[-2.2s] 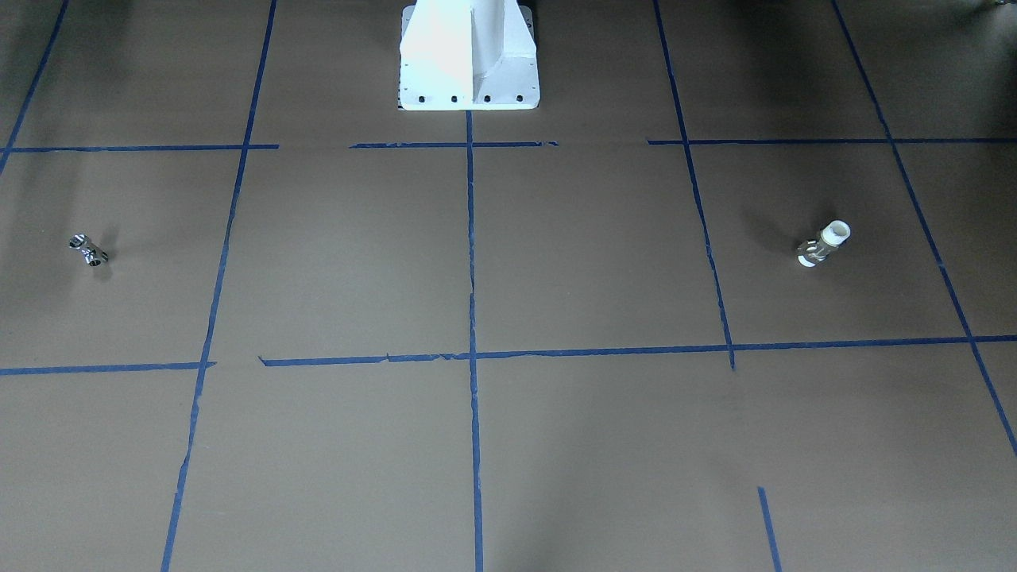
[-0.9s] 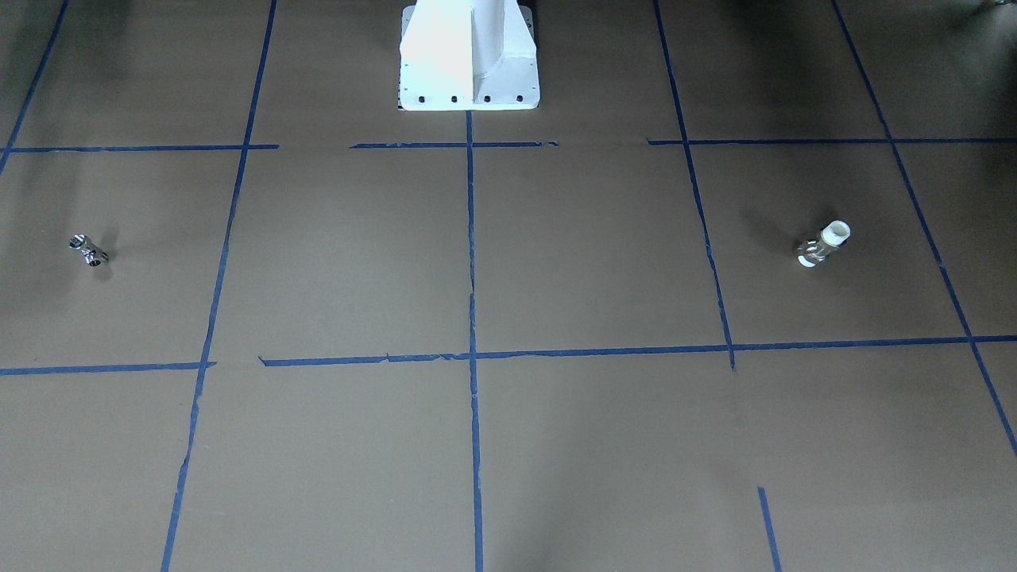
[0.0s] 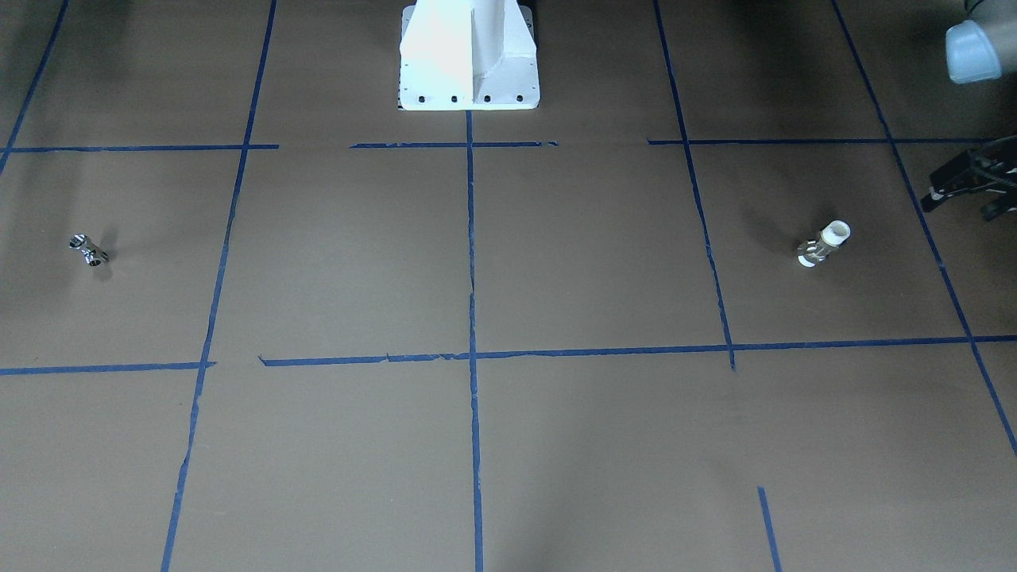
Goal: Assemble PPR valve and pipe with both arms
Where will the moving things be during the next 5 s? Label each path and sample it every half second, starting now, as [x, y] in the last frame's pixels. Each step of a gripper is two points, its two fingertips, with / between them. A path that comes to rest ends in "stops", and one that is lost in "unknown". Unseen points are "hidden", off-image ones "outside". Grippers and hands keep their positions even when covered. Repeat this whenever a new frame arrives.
white PPR valve: [823, 243] [823, 243] [823, 243] [823, 243] [823, 243] [808, 239] [742, 240] [633, 247] [525, 254] [467, 257] [467, 257]
robot's left gripper: [977, 218]/[922, 210] [901, 234]/[849, 233] [874, 233]/[822, 232] [863, 233]/[814, 231] [843, 234]/[817, 233] [821, 226]/[801, 226] [697, 211]/[678, 217] [545, 215]/[526, 224] [483, 239]/[464, 250] [474, 243]/[455, 253] [478, 244]/[456, 256]

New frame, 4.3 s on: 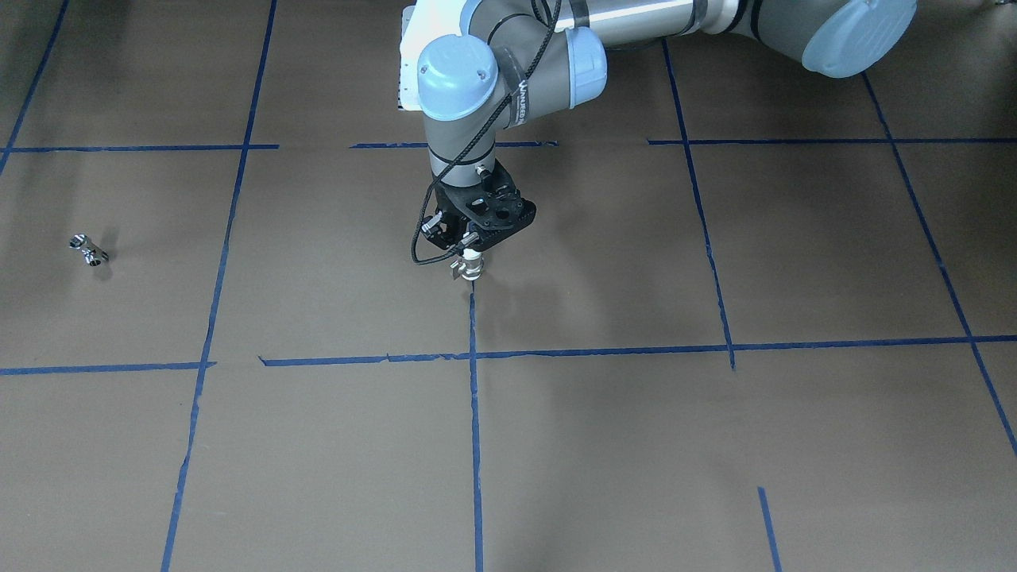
robot's left gripper: [475, 243]/[456, 253] [475, 242]/[455, 254] [489, 237]/[446, 259] [544, 219]/[488, 231] [676, 215]/[617, 212] [856, 203]/[794, 195] [1010, 176]/[950, 169] outside/[1005, 158] stops
robot's right gripper: outside outside outside outside outside outside outside [55, 227]/outside [105, 226]/[41, 245] [117, 233]/[58, 253] [109, 243]/[78, 254]

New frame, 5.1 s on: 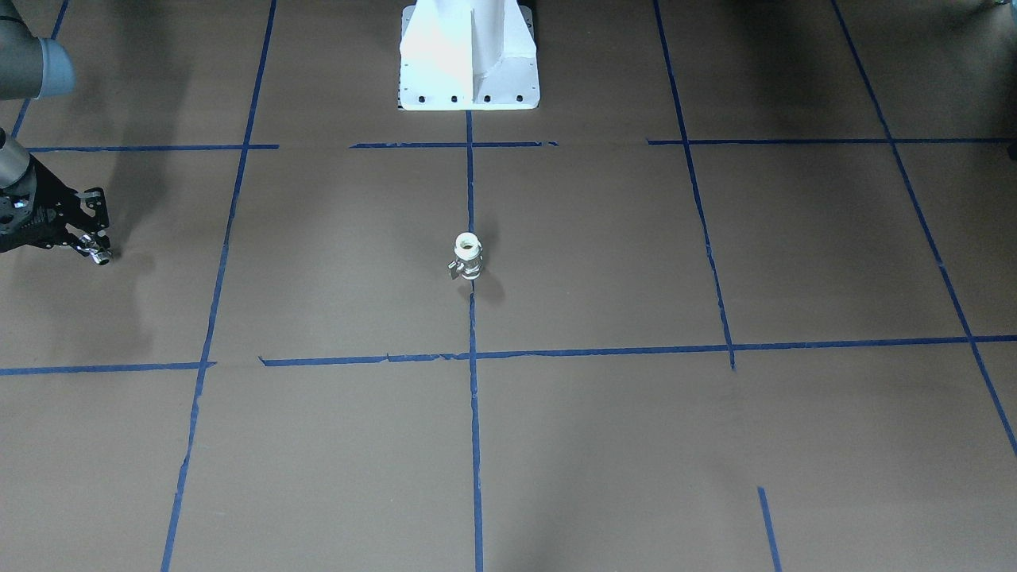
small chrome pipe fitting: [92, 249] [114, 246] [165, 239] [287, 225] [409, 211] [468, 208] [477, 212] [475, 219] [472, 226] [468, 234] [468, 236]
robot's right gripper: [106, 245]/[83, 254] [109, 240]/[91, 247] [164, 241]/[145, 249] [316, 224]/[298, 232] [436, 197]/[418, 204] [486, 210]/[467, 216] [483, 217]/[465, 223] [477, 228]/[459, 233] stops

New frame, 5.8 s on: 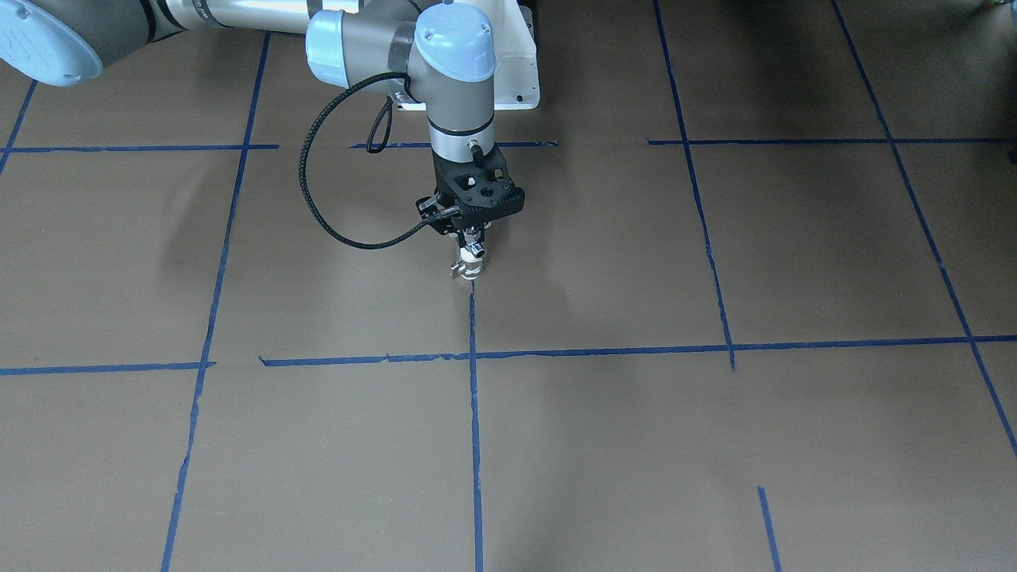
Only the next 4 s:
robot's right gripper: [479, 244]/[462, 249] [490, 237]/[444, 251] [499, 226]/[443, 244] [477, 233]/[415, 255] [346, 269]/[280, 295] [140, 280]/[70, 317] outside outside outside

